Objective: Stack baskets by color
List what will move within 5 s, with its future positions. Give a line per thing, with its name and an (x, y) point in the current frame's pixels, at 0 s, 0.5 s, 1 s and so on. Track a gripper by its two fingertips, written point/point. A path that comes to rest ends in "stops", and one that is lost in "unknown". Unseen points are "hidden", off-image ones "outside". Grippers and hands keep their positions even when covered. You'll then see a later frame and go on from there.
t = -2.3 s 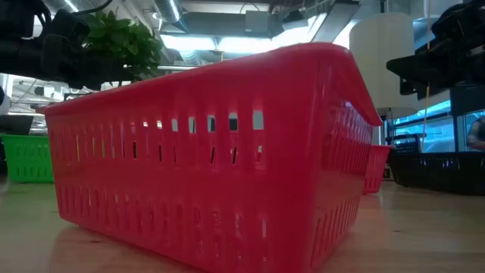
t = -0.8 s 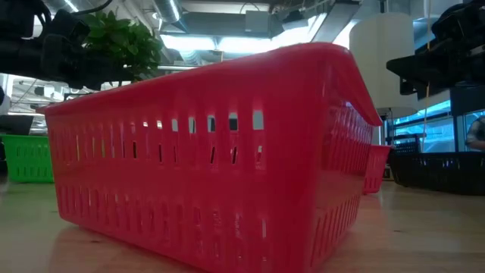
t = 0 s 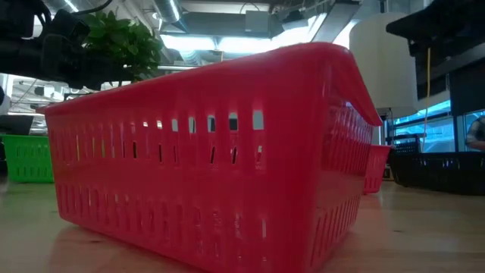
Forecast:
robot's left gripper: (132, 77)/(132, 77) (132, 77)/(132, 77) (132, 77)/(132, 77) (132, 77)/(132, 77) (132, 77)/(132, 77) (132, 76)/(132, 76) (125, 51)/(125, 51) (135, 34)/(135, 34) (141, 33)/(141, 33) stops
robot's right gripper: (388, 27)/(388, 27) (378, 27)/(378, 27) (370, 15)/(371, 20) (368, 15)/(368, 21) (368, 13)/(368, 15) outside/(353, 11) (345, 17)/(350, 30) (334, 95)/(343, 101) (330, 138)/(339, 139) (329, 155)/(338, 155) (311, 174)/(312, 174)

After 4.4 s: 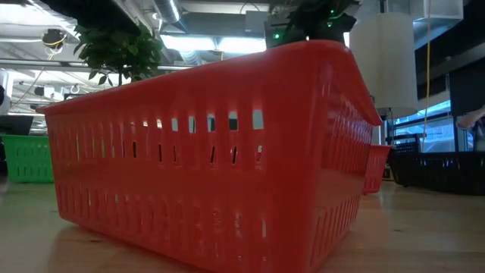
robot's left gripper: (141, 33)/(141, 33) (141, 33)/(141, 33) (131, 50)/(131, 50) (131, 50)/(131, 50) (130, 52)/(130, 52) (132, 55)/(132, 55) stops
robot's right gripper: (331, 151)/(340, 151) (317, 175)/(321, 174) (277, 145)/(277, 145) (269, 104)/(269, 104) (278, 113)/(278, 113) (308, 117)/(308, 117) (310, 123)/(310, 123) (313, 130)/(314, 130) (309, 130)/(318, 130) (312, 129)/(318, 128) (307, 126)/(307, 126)

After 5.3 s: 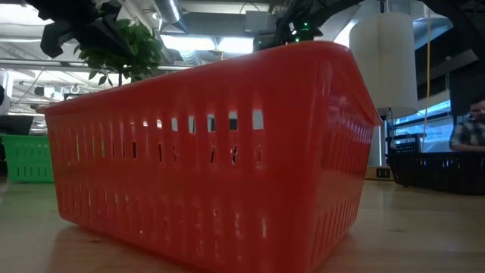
robot's right gripper: (296, 125)/(296, 125) (288, 115)/(288, 115) (291, 116)/(291, 116) (289, 139)/(289, 139) (287, 112)/(287, 112) (285, 109)/(298, 109) (295, 126)/(310, 124) (294, 134)/(295, 134) (284, 115)/(285, 115) (281, 115)/(281, 115) (284, 117)/(285, 117)

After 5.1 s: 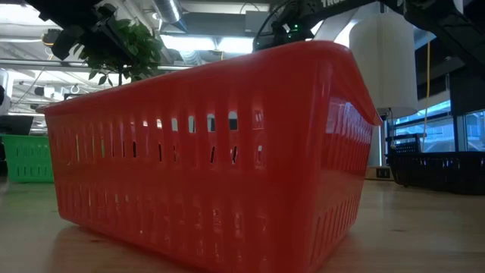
robot's left gripper: (132, 58)/(132, 58) (132, 58)/(132, 58) (132, 58)/(132, 58) (132, 58)/(132, 58) (131, 58)/(131, 58) (112, 37)/(112, 37) (64, 4)/(64, 4) outside outside stops
robot's right gripper: (285, 117)/(285, 117) (285, 137)/(285, 137) (281, 137)/(288, 138) (275, 122)/(282, 123) (262, 58)/(266, 61) outside/(277, 10) outside outside/(274, 1) (239, 80)/(250, 91) (228, 112)/(239, 120) (229, 117)/(240, 125)

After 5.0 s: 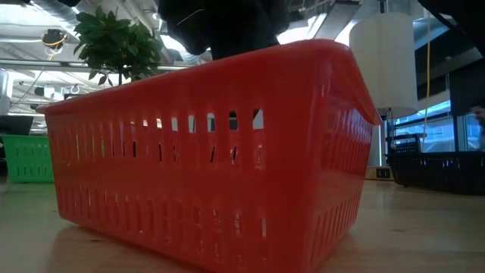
red plastic basket: (216, 155) (213, 155) (210, 155) (228, 110) (245, 64) (251, 66) (252, 92) (258, 110) (266, 128) (264, 135) (264, 138)
robot's left gripper: outside outside outside outside (40, 2)/(40, 2) (69, 9)/(68, 9) (92, 15)/(92, 15) (116, 26)/(116, 26) stops
robot's right gripper: (229, 117)/(240, 125) (216, 149)/(228, 153) (203, 182)/(208, 183) (210, 139)/(210, 139) (254, 74)/(254, 74) (255, 73)/(255, 73) (261, 95)/(261, 95) (268, 104)/(268, 104) (275, 126)/(275, 126) (271, 138)/(272, 139) (271, 138)/(275, 139)

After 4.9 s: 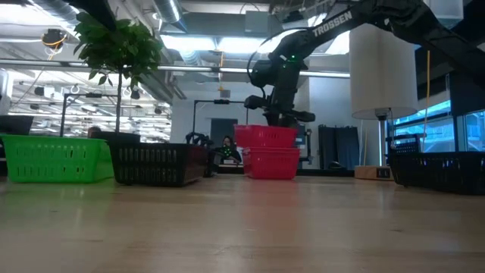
red plastic basket: (265, 138) (260, 140) (260, 145) (259, 145) (260, 149) (260, 153) (261, 158) stops
red plastic basket: (271, 162) (262, 162) stops
red plastic basket: (271, 165) (262, 165) stops
robot's left gripper: (117, 28)/(117, 28) (117, 28)/(117, 28) (116, 28)/(116, 28) (116, 28)/(116, 28) (116, 28)/(116, 28) (116, 28)/(116, 28) (117, 28)/(117, 28) (115, 28)/(115, 28) (92, 26)/(92, 26) stops
robot's right gripper: (271, 138)/(275, 139) (270, 138)/(271, 138) (269, 138)/(273, 139) (269, 124)/(274, 126) (244, 104)/(247, 106) (235, 105)/(235, 105) (246, 138)/(246, 138) (234, 90)/(234, 90) (215, 36)/(215, 36) (208, 24)/(207, 33) (201, 63)/(198, 71)

